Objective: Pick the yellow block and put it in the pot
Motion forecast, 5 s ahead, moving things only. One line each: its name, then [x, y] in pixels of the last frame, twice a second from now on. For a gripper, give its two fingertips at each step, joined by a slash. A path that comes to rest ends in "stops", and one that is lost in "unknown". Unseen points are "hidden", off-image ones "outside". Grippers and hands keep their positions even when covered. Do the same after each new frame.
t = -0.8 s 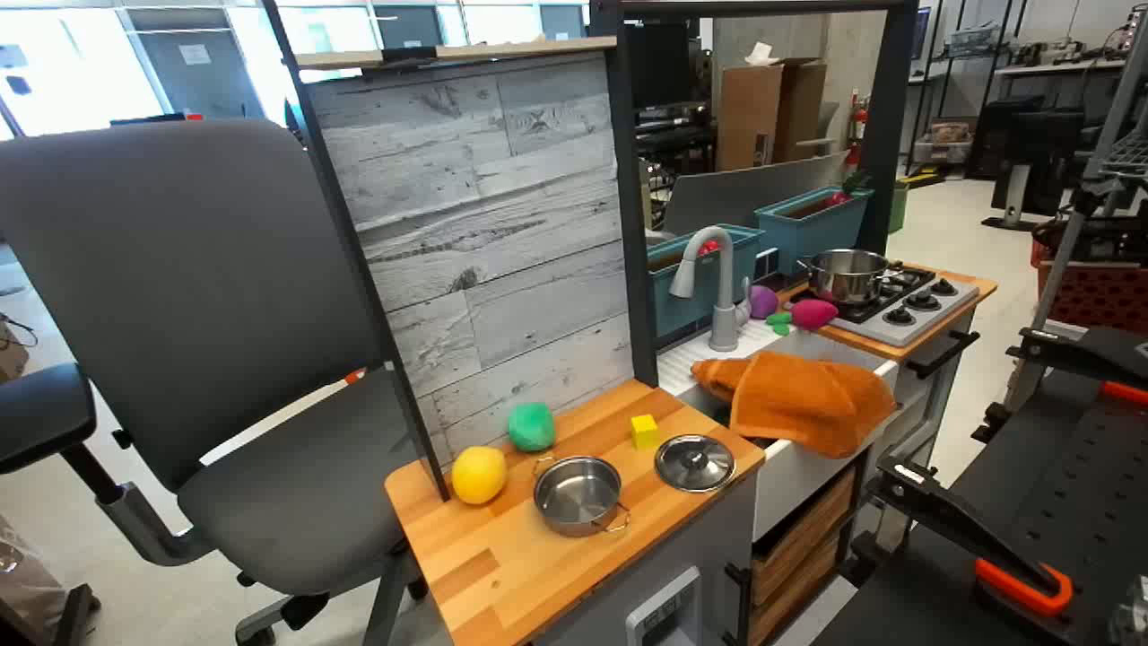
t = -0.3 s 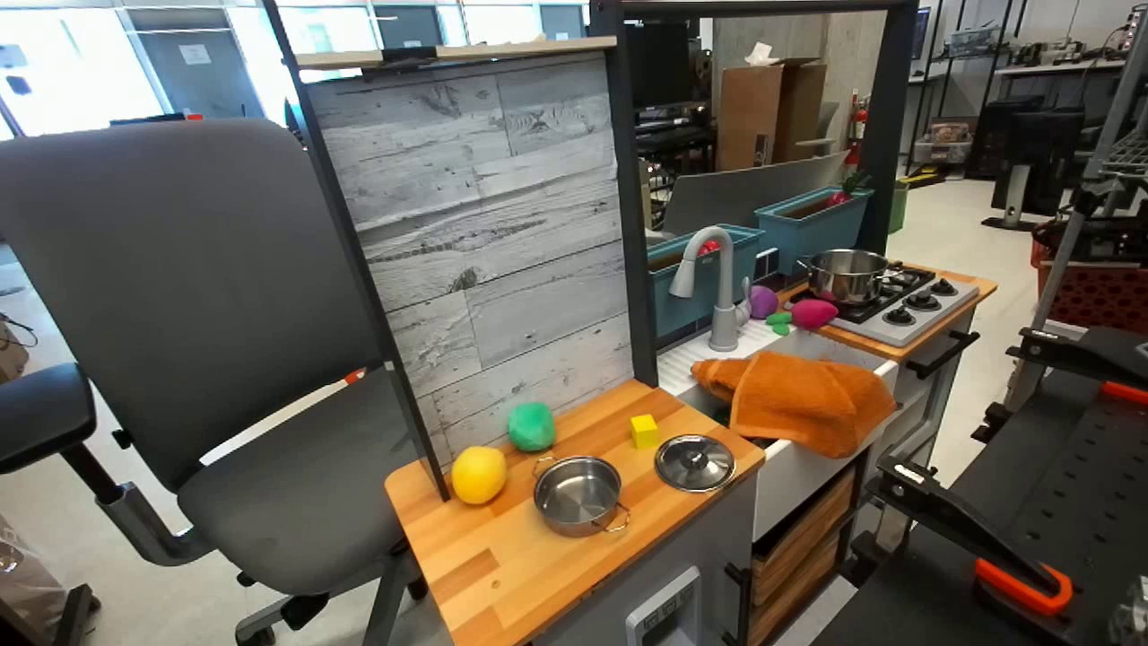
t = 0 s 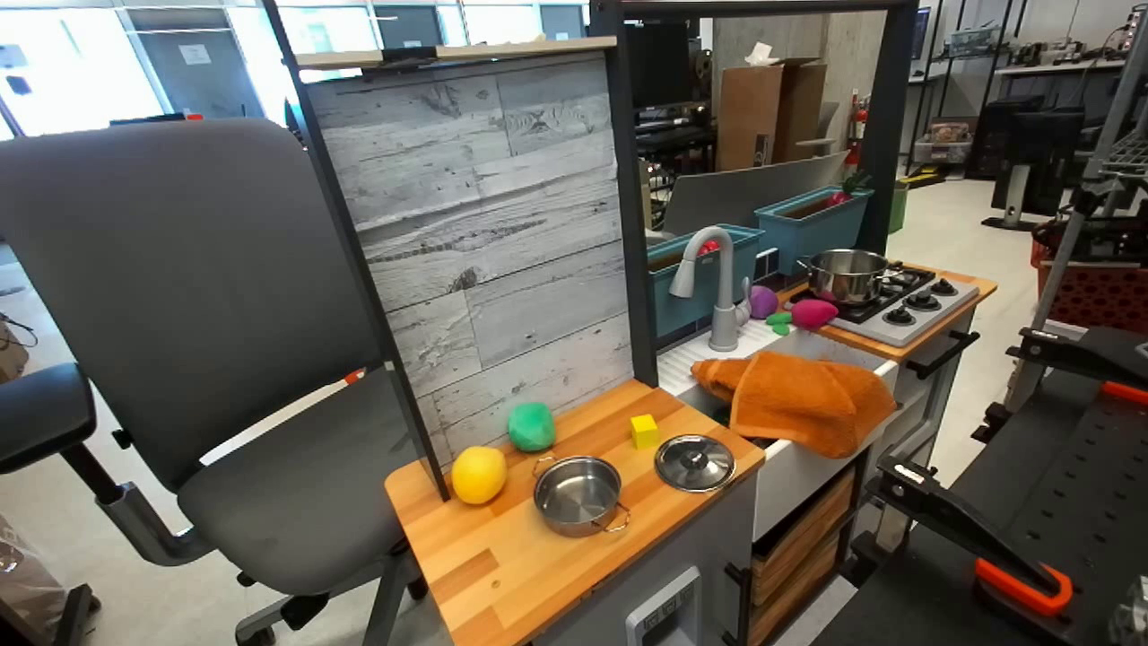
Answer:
gripper: outside outside outside [1007, 67]/[999, 91] [901, 131]/[866, 153] [832, 197]/[785, 227] [789, 238]/[736, 274] [765, 262]/[712, 294] [718, 317]/[670, 352] [685, 366]/[641, 406] [668, 367]/[625, 406]

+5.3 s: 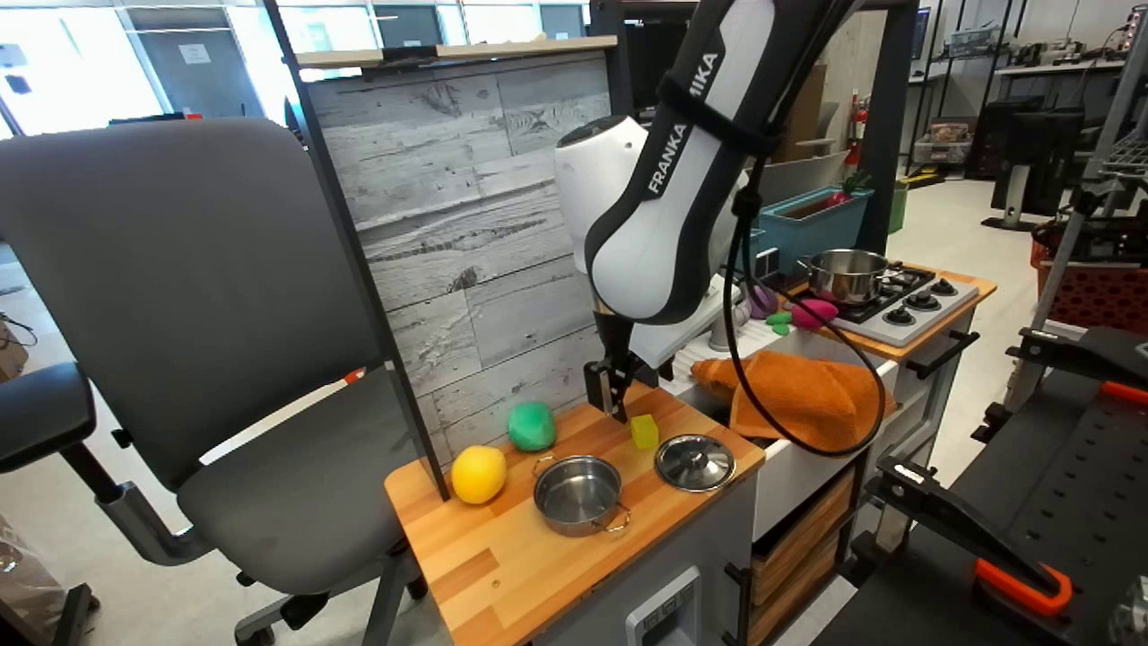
yellow block: [644, 431] [644, 431] [644, 431] [649, 432] [653, 433] [653, 427] [643, 409] [640, 422] [621, 442] [587, 415] [569, 389]
gripper: [664, 376]/[622, 416] [662, 395]/[622, 436] [656, 413]/[628, 442] [648, 421]/[633, 437] [653, 423]/[638, 439] [653, 419]/[636, 434] [634, 388]/[617, 402] [643, 413]/[624, 433] [622, 431]/[600, 454] [584, 399]/[561, 420] [580, 368]/[548, 395]

